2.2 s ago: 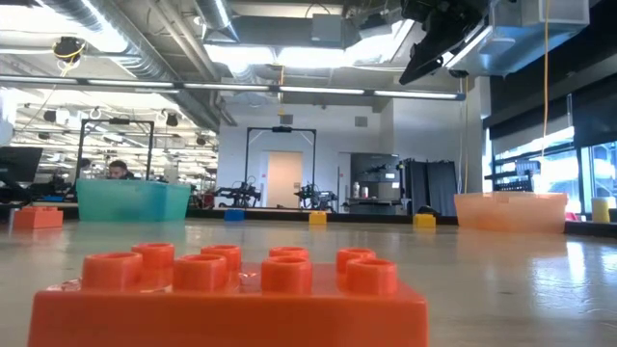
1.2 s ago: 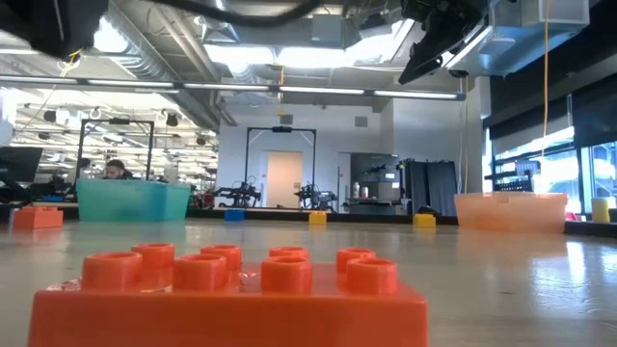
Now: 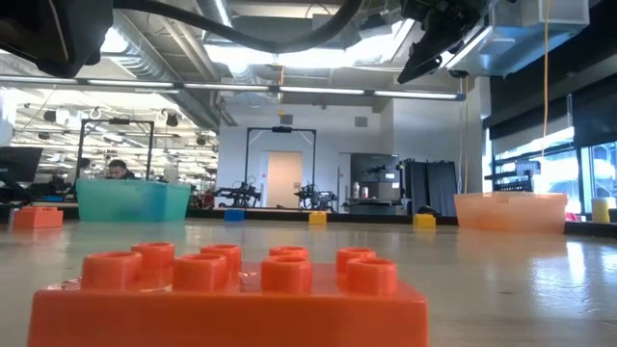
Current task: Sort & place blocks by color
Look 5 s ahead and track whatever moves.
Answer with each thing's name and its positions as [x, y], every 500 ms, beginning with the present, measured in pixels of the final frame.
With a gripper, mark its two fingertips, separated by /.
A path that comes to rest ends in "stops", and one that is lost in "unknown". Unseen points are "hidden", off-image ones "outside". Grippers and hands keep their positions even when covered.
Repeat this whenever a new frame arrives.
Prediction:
robot's right gripper: [407, 68]/[399, 82] [407, 68]/[399, 82] [407, 68]/[399, 82] [407, 68]/[399, 82] [404, 67]/[396, 81] [421, 19]/[399, 46] outside/[406, 27] stops

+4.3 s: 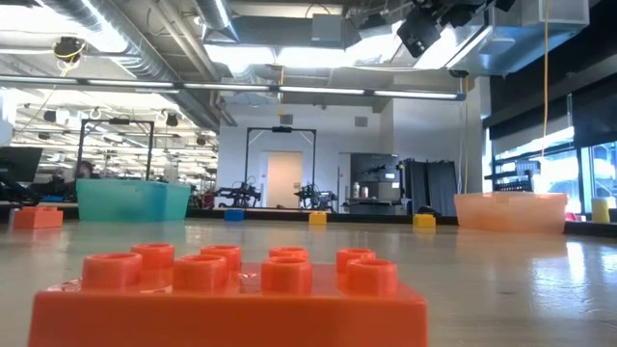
red block: [38, 218] [38, 218] [38, 218] [38, 218] [38, 218] [38, 218] [38, 218] [38, 218] [47, 218] [69, 219] [91, 220]
robot's left gripper: outside outside outside/[31, 5] [152, 74]/[171, 76] [172, 103]/[191, 107] [107, 126]/[124, 132] [72, 142]/[94, 144] [62, 166]/[87, 168] [55, 193]/[79, 196] [41, 208]/[66, 211] [94, 215]/[118, 212]
robot's right gripper: outside/[408, 28] outside/[407, 28] [430, 2]/[405, 33] [402, 67]/[399, 84] [416, 84]/[417, 98] stops

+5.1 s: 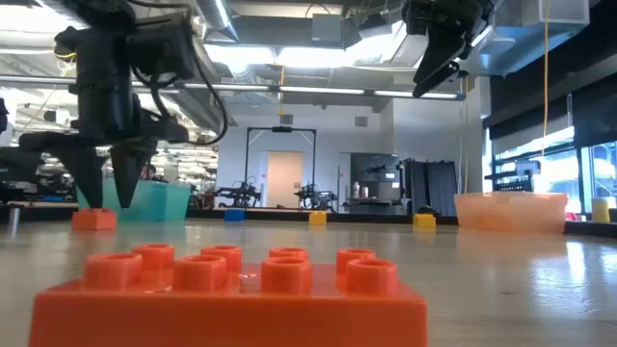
red block: [94, 220] [95, 220] [95, 220] [96, 220] [100, 221] [89, 169] [74, 104] hidden hidden hidden hidden
robot's left gripper: [99, 211]/[123, 208] [89, 186]/[115, 186] [84, 186]/[117, 185] [79, 223]/[116, 226] [71, 233]/[107, 238] [88, 219]/[105, 222] [59, 120]/[54, 106] outside outside outside outside
robot's right gripper: [415, 83]/[414, 97] [415, 84]/[414, 97] [415, 83]/[414, 97] [415, 83]/[414, 97] [415, 83]/[414, 97] [415, 83]/[414, 97] [415, 83]/[414, 97] [421, 64]/[412, 85] [423, 56]/[413, 80] stops

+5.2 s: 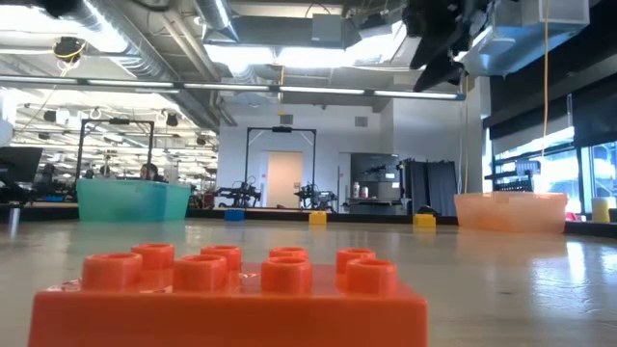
yellow block: [424, 221] [424, 221] [424, 221] [423, 221] [422, 221] [421, 221] [421, 221] [419, 217] [408, 209] [448, 163] [526, 178]
robot's left gripper: outside [168, 109]/[192, 97] [241, 111]/[255, 106] [241, 117]/[251, 115] stops
robot's right gripper: [411, 70]/[414, 92] [397, 118]/[416, 127] [401, 193]/[423, 196] [398, 208]/[422, 211] [408, 202]/[432, 202] [408, 210]/[433, 211] [410, 225]/[435, 227] [417, 227]/[430, 227] [401, 214]/[413, 215] [444, 168]/[456, 166] [519, 186]/[536, 181]

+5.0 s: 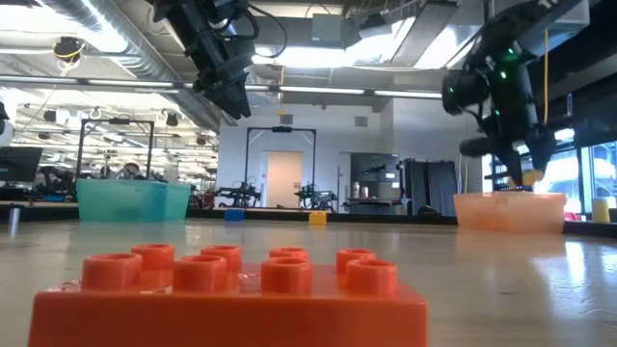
long red block: [229, 303] [229, 303] [229, 303] [229, 303] [229, 303] [229, 303] [229, 303] [229, 303] [229, 303] [221, 295] [212, 287]
robot's left gripper: [241, 118]/[249, 116] [241, 118]/[249, 116] [241, 118]/[249, 116] [244, 119]/[250, 115] [261, 87]/[254, 71] [219, 48]/outside [155, 133]/[7, 60] [230, 229]/[78, 200] [234, 235]/[66, 211] outside outside
robot's right gripper: [519, 186]/[536, 181] [521, 208]/[544, 205] [502, 198]/[536, 193] [444, 149]/[467, 151] [432, 134]/[446, 138] [431, 133]/[442, 137] [429, 133]/[441, 137] [422, 131]/[434, 136] stops

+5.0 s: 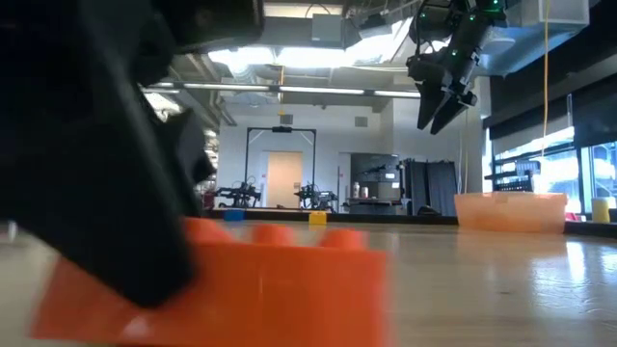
long red block: [212, 287] [73, 108] hidden hidden hidden hidden hidden hidden hidden hidden hidden
robot's left gripper: outside [30, 84]/outside outside outside outside outside [133, 95]/[148, 84] [171, 118]/[176, 114] [182, 121]/[186, 115] [188, 119]/[191, 111] [193, 112]/[190, 100]
robot's right gripper: [418, 130]/[431, 134] [418, 129]/[430, 134] [417, 129]/[429, 134] [414, 128]/[426, 133] [414, 128]/[426, 133] [414, 126]/[424, 132] [472, 121]/[470, 136] outside/[597, 91] outside outside outside

